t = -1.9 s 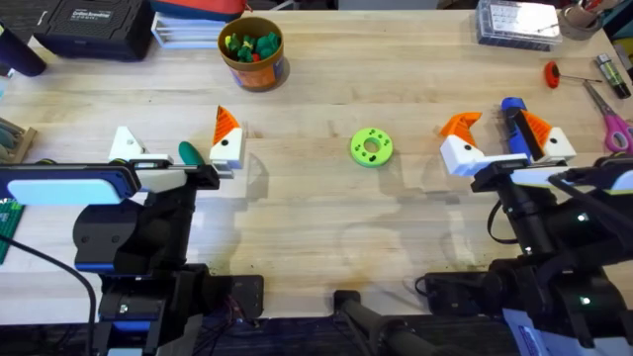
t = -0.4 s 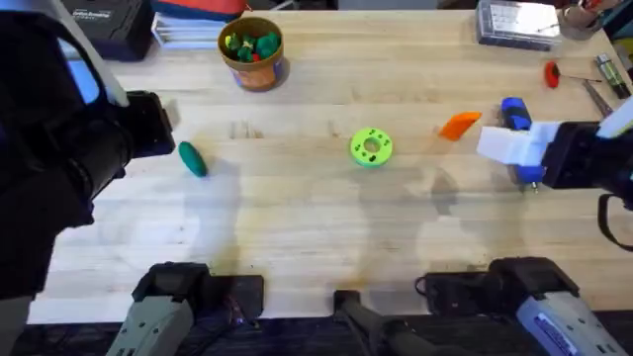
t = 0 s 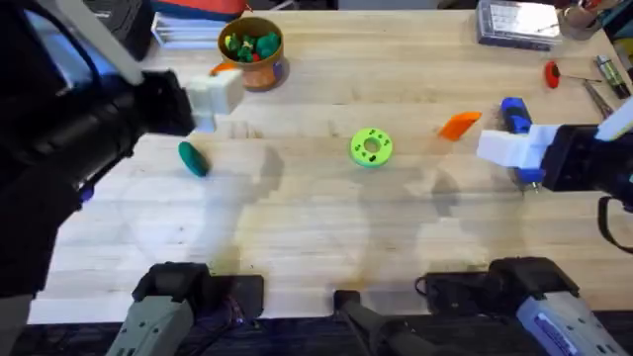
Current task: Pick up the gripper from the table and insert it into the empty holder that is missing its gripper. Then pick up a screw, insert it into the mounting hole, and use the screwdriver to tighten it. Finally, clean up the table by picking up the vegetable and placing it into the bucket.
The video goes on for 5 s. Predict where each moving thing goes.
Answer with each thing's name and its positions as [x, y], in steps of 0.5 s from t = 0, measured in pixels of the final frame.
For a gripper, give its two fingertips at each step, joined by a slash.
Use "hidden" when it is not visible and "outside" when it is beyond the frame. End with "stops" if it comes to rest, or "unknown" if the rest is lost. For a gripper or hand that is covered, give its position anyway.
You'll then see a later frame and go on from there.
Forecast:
robot's left gripper: [156, 61]/[223, 65] [209, 58]/[267, 72] [208, 80]/[271, 111] [234, 104]/[285, 135] [257, 127]/[299, 159] [290, 148]/[322, 194] stops
robot's right gripper: [482, 134]/[542, 134] [482, 134]/[542, 134] [482, 134]/[542, 134] [482, 134]/[542, 134] [482, 134]/[542, 134] [482, 134]/[542, 134] [482, 134]/[542, 134] [487, 158]/[550, 155] [469, 141]/[526, 134] [447, 121]/[492, 100] [445, 139]/[471, 118]

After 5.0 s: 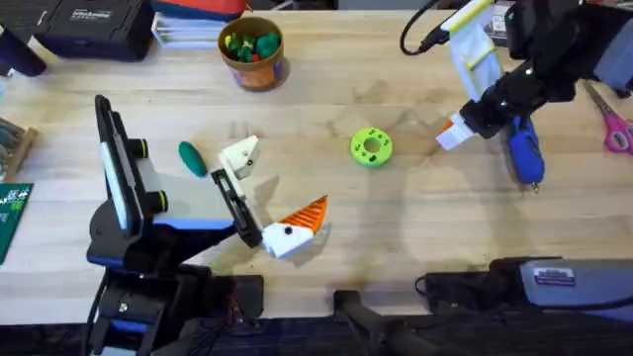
orange gripper finger: [460, 125] [474, 111] [488, 98] [424, 109] [339, 130] [303, 148] [286, 155] [275, 153] [266, 149] [260, 147] [262, 146]
robot's left gripper: [292, 151]/[323, 197] [292, 151]/[323, 197] [292, 151]/[323, 197] [292, 151]/[323, 197] [293, 151]/[323, 197] [293, 151]/[323, 197] [293, 151]/[323, 198] [290, 149]/[322, 195] [281, 142]/[316, 183] [276, 138]/[313, 177] [286, 145]/[319, 188]
robot's right gripper: [445, 139]/[471, 118] [461, 126]/[461, 126] [493, 99]/[493, 99] [436, 106]/[436, 106] [334, 131]/[334, 131] [313, 153]/[313, 153] [293, 148]/[293, 148] [281, 146]/[281, 146] [270, 142]/[270, 142] [265, 142]/[265, 142] [270, 134]/[270, 134]

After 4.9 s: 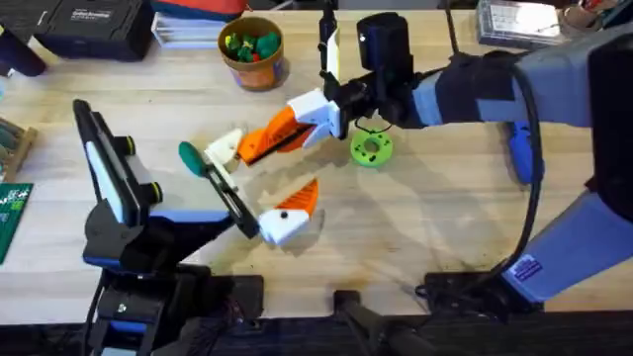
orange gripper finger: [263, 144] [257, 151] [252, 153] [251, 152] [250, 151] [249, 151] [248, 151] [254, 153] [263, 156] stops
robot's left gripper: [280, 141]/[315, 181] [287, 147]/[320, 190] [285, 145]/[319, 188] [282, 143]/[317, 184] [280, 142]/[315, 181] [280, 142]/[315, 181] [281, 143]/[316, 183] [285, 145]/[319, 188] [291, 149]/[322, 195] [297, 156]/[326, 205] [297, 156]/[326, 205]
robot's right gripper: [268, 138]/[268, 138] [264, 141]/[264, 141] [255, 146]/[255, 146] [251, 144]/[251, 144] [248, 143]/[248, 143] [248, 143]/[248, 143] [249, 141]/[250, 143] [249, 140]/[252, 145] [245, 137]/[255, 151] [244, 128]/[259, 152] [282, 68]/[295, 91]

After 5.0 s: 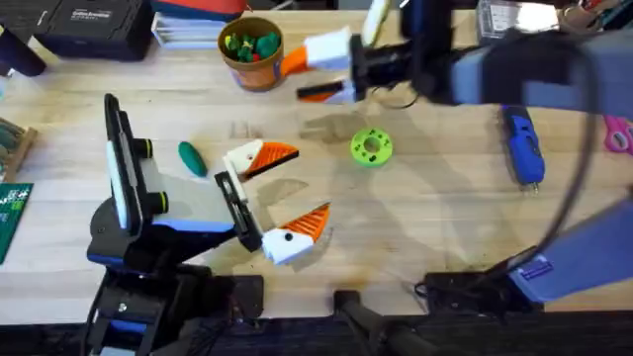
small black screw: [372, 133] hidden hidden hidden hidden hidden hidden hidden [318, 94] hidden hidden
robot's right gripper: [282, 68]/[295, 91] [353, 142]/[392, 134] [367, 160]/[392, 151] [362, 160]/[378, 153] [365, 160]/[370, 158] [370, 158]/[370, 158] [374, 156]/[374, 156] [361, 119]/[361, 119] [306, 92]/[306, 92] [261, 133]/[261, 133] [256, 141]/[256, 141]

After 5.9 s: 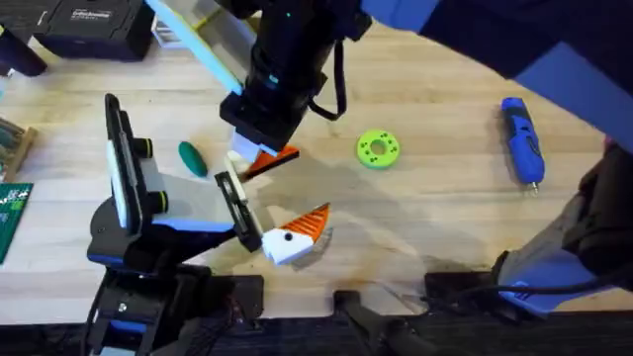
orange gripper finger: [267, 158] [267, 158] [267, 158] [267, 158] [267, 158] [267, 158] [273, 167] [282, 181] stops
small black screw: hidden hidden hidden [249, 156] [249, 156] [249, 156] [254, 166] [262, 182] stops
robot's left gripper: [298, 156]/[326, 205] [298, 156]/[326, 205] [297, 156]/[326, 205] [298, 156]/[326, 205] [298, 156]/[326, 205] [298, 156]/[326, 205] [298, 156]/[326, 205] [311, 180]/[311, 180] stops
robot's right gripper: [252, 149]/[252, 149] [248, 152]/[248, 152] [247, 158]/[248, 156] [252, 155]/[288, 111] [323, 137]/[361, 106] [371, 198]/[386, 154] [374, 214]/[380, 158] [375, 214]/[380, 158] [387, 139]/[417, 119] [494, 102]/[540, 110] [498, 134]/[543, 132]

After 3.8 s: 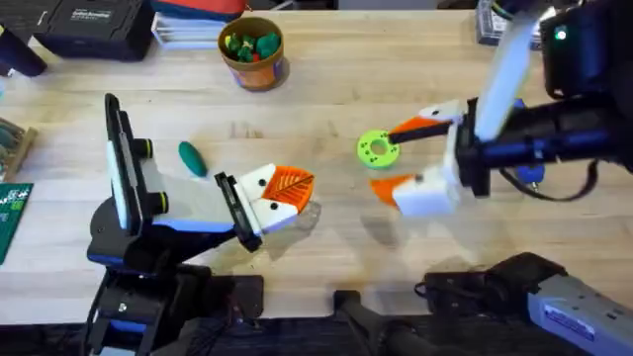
blue electric screwdriver: [523, 142] [523, 142] [523, 142] [523, 142] [523, 142] [523, 142] [523, 142] [546, 121] [583, 83] [527, 75] [399, 61]
robot's right gripper: [370, 184]/[387, 141] [462, 112]/[504, 116] [500, 123]/[547, 126] [498, 128]/[541, 124] [498, 123]/[538, 118] [496, 131]/[529, 125] [509, 127]/[509, 127] [534, 97]/[534, 97] [590, 55]/[590, 55] [551, 16]/[551, 16] outside

